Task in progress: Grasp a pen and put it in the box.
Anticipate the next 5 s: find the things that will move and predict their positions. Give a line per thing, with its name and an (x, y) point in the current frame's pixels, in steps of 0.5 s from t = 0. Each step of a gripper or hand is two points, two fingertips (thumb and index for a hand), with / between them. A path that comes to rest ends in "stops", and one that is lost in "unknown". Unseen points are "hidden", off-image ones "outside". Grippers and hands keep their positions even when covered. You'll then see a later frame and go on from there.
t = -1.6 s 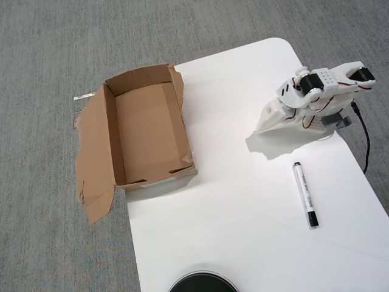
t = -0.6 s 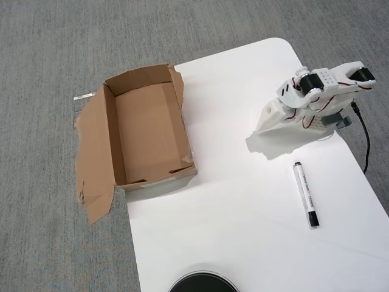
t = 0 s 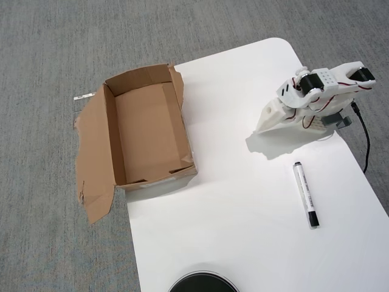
gripper: (259, 129)/(259, 129) (259, 129)/(259, 129) (259, 129)/(259, 129) (254, 122)/(254, 122) (255, 102)/(255, 102) (254, 118)/(254, 118) (262, 125)/(262, 125) (304, 143)/(304, 143) (318, 150)/(318, 150) (325, 156)/(325, 156) (325, 157)/(325, 157)

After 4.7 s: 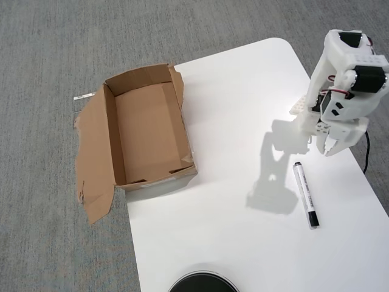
white marker pen with black cap: (306, 194) (306, 194) (306, 194) (306, 194) (306, 194) (273, 195) (249, 192) (246, 190) stops
human hand: outside outside outside outside outside (261, 223)/(253, 209) (287, 243)/(274, 226) outside outside outside outside
gripper: (325, 156)/(325, 156) (326, 167)/(326, 167) (325, 172)/(323, 171) (324, 172)/(313, 168) (322, 189)/(311, 187) (322, 189)/(311, 188) (322, 189)/(311, 188) (297, 203)/(286, 199) (245, 184)/(237, 177) (240, 181)/(233, 175) (241, 183)/(236, 175)

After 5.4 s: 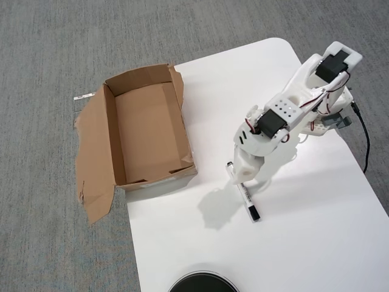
gripper: (234, 185)/(234, 176) (222, 192)/(228, 188) (213, 183)/(220, 179) (218, 177)/(225, 174) (227, 174)/(233, 170) (232, 174)/(238, 169) (235, 177)/(243, 170) (236, 178)/(248, 169) (237, 178)/(249, 168) (233, 182)/(246, 172) (234, 182)/(247, 172)

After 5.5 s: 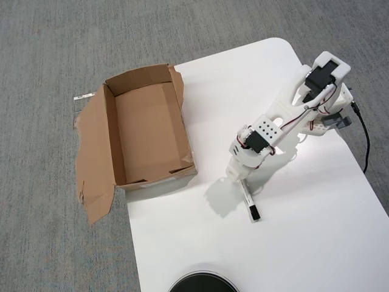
white marker pen with black cap: (246, 190) (246, 190) (246, 190) (245, 190) (241, 191) (228, 180) (206, 158) (173, 129) (150, 123) (151, 129) (151, 134)
gripper: (236, 181)/(249, 171) (236, 181)/(247, 172) (237, 181)/(240, 179) (236, 182)/(238, 180) (229, 182)/(232, 180) (224, 177)/(226, 176) (196, 144)/(199, 144) (167, 110)/(170, 111) (145, 103)/(148, 105) (151, 116)/(155, 117) (152, 117)/(160, 119)

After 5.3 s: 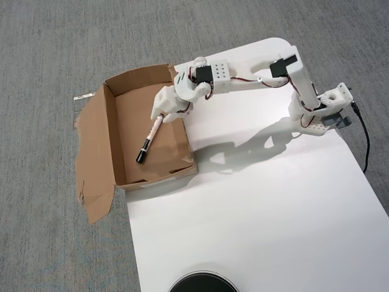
white marker pen with black cap: (151, 137) (136, 134) stops
gripper: (152, 119)/(161, 121) (148, 99)/(156, 103) (193, 88)/(201, 90) (246, 89)/(251, 90) (258, 102)/(262, 102) (258, 114)/(263, 114) (256, 118)/(260, 117) (246, 126)/(251, 126) (248, 132)/(254, 132) (258, 132)/(265, 131) (259, 128)/(259, 128)

